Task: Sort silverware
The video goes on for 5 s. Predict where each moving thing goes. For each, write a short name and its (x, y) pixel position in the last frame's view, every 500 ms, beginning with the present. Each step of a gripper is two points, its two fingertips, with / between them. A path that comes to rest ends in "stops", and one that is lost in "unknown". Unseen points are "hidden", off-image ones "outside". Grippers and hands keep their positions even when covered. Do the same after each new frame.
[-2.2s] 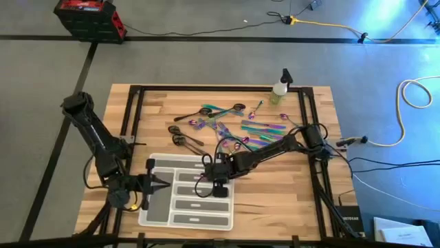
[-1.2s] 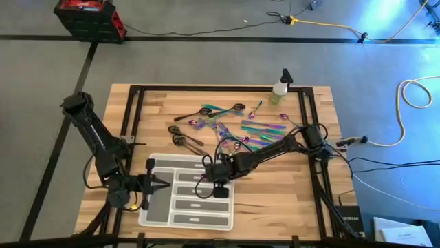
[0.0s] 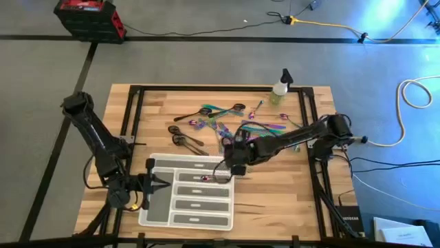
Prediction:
small iridescent spoon: (291, 121) (291, 121) (291, 121) (291, 121) (291, 121) (289, 124) (288, 126) (286, 128) (280, 129) (262, 131) (244, 143)
left gripper: (170, 183)/(170, 185) (170, 183)/(170, 185) (170, 183)/(170, 185) (170, 182)/(170, 184) (170, 182)/(170, 184) (170, 182)/(170, 184) (170, 182)/(170, 184) (170, 183)/(170, 185) (170, 183)/(170, 185) (176, 180)/(176, 184) (192, 176)/(191, 183)
right gripper: (227, 158)/(227, 164) (252, 137)/(250, 143) (276, 116)/(273, 122) (287, 116)/(283, 123) (293, 118)/(289, 125) (290, 121)/(287, 126) (287, 124)/(285, 127) (284, 126)/(282, 128) (277, 127)/(276, 129) (260, 130)/(260, 132) (242, 142)/(243, 145)

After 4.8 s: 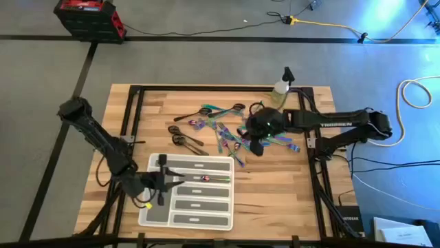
small iridescent spoon: (246, 136) (241, 154) (235, 171) (231, 181) (231, 181) (231, 181) (232, 181) (233, 161) (227, 144) (224, 140) (223, 139)
left gripper: (185, 176)/(184, 182) (203, 177)/(201, 186) (221, 178)/(218, 189) (232, 179)/(228, 191) (232, 180)/(230, 188) (231, 182)/(230, 185) (233, 181)/(232, 183) (235, 161)/(235, 163) (228, 143)/(229, 145) (225, 139)/(226, 141) (223, 137)/(225, 139)
right gripper: (244, 136)/(245, 138) (239, 153)/(240, 155) (233, 170)/(235, 172) (230, 180)/(231, 182) (230, 180)/(231, 182) (230, 180)/(231, 182) (230, 165)/(232, 173) (239, 153)/(240, 162) (238, 145)/(234, 153) (232, 140)/(228, 148) (226, 136)/(222, 144)

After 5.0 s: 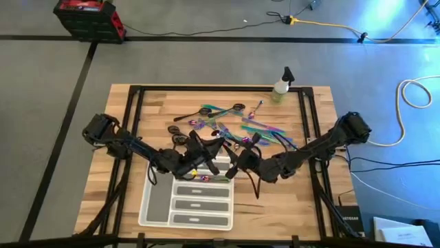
left gripper: (223, 137)/(225, 139) (223, 136)/(225, 138) (224, 134)/(225, 136) (224, 133)/(225, 135) (224, 133)/(225, 135) (224, 133)/(226, 135) (225, 133)/(226, 135) (225, 133)/(226, 135) (225, 134)/(227, 137) (225, 136)/(227, 138) (211, 143)/(214, 147)
right gripper: (226, 136)/(222, 144) (227, 134)/(223, 141) (227, 134)/(223, 140) (227, 134)/(223, 139) (226, 134)/(223, 139) (226, 134)/(223, 138) (225, 135)/(223, 138) (225, 136)/(224, 138) (227, 134)/(225, 136) (228, 132)/(227, 134) (223, 140)/(222, 142)

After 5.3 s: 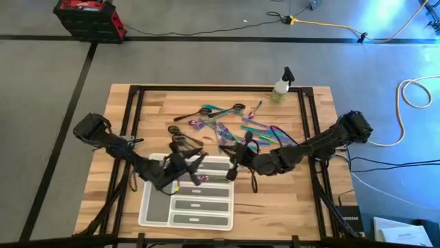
small iridescent spoon: (217, 143) (212, 163) (211, 183) (211, 181) (211, 179) (216, 179) stops
left gripper: (203, 147)/(207, 153) (180, 169)/(184, 175) (175, 172)/(178, 179) stops
right gripper: (219, 145)/(219, 147) (217, 164)/(217, 166) (217, 183)/(217, 185) (217, 181)/(217, 183) (218, 179)/(218, 182) (222, 178)/(222, 180) stops

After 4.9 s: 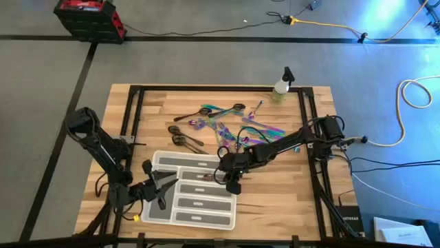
left gripper: (177, 172)/(179, 179) (177, 172)/(179, 179) (177, 172)/(179, 179) (177, 172)/(179, 178) (177, 171)/(180, 178) (177, 171)/(180, 178) (178, 169)/(181, 176) (180, 167)/(183, 174) stops
right gripper: (222, 178)/(222, 181) (222, 177)/(222, 182) (222, 177)/(222, 182) (223, 174)/(223, 180) (220, 163)/(220, 169) (232, 136)/(232, 141) (247, 116)/(246, 122) (251, 111)/(253, 117) (253, 108)/(256, 113) (252, 109)/(254, 112) (250, 109)/(253, 111)

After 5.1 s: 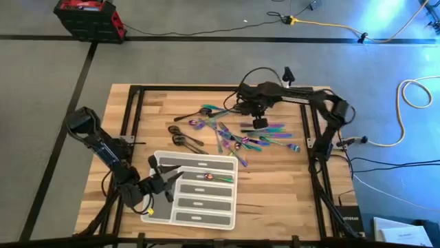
left gripper: (181, 165)/(184, 172) (192, 167)/(194, 174) (203, 169)/(203, 177) (212, 166)/(212, 175) (221, 162)/(221, 174) (230, 158)/(230, 172) (231, 159)/(231, 170) (233, 161)/(233, 168) (234, 162)/(234, 166) stops
right gripper: (250, 110)/(252, 111) (243, 140)/(245, 141) (236, 170)/(238, 172) (234, 169)/(236, 170) stops

